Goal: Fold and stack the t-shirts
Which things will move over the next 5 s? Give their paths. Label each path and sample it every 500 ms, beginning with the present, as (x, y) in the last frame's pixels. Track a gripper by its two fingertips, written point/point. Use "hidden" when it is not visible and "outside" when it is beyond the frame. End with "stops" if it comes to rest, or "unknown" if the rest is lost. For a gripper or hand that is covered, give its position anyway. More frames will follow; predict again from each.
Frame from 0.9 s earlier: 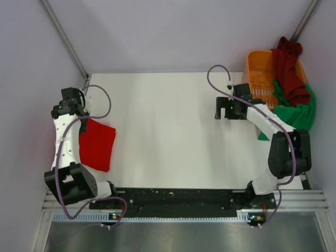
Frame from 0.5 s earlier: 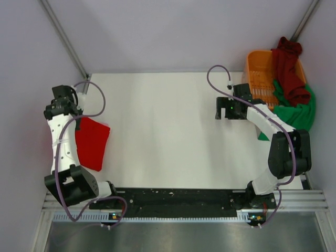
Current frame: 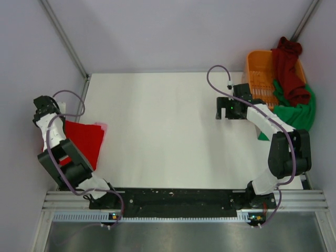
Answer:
robot's left gripper: (57, 139)/(57, 139) (51, 139)/(59, 139) (86, 122)/(94, 125) (100, 131)/(107, 135) (101, 132)/(105, 134) (104, 127)/(104, 127) (101, 124)/(110, 127) (67, 134)/(67, 134) (60, 156)/(60, 156) (59, 145)/(68, 144) (118, 112)/(133, 120)
robot's right gripper: (217, 117)/(234, 117) (217, 118)/(234, 117) (217, 118)/(234, 117) (216, 119)/(234, 118) (216, 119)/(233, 118) (216, 119)/(233, 118) (217, 119)/(234, 118) (216, 119)/(233, 118) (216, 119)/(233, 118) (218, 116)/(236, 115) (221, 112)/(239, 111)

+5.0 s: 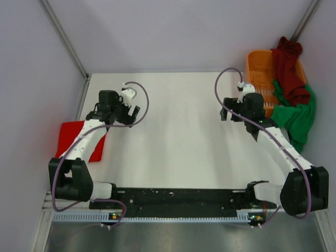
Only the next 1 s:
robot's left gripper: (120, 111)/(135, 120) (130, 118)/(144, 125) (130, 118)/(144, 125)
robot's right gripper: (221, 112)/(240, 111) (226, 120)/(245, 119) (227, 119)/(246, 118)

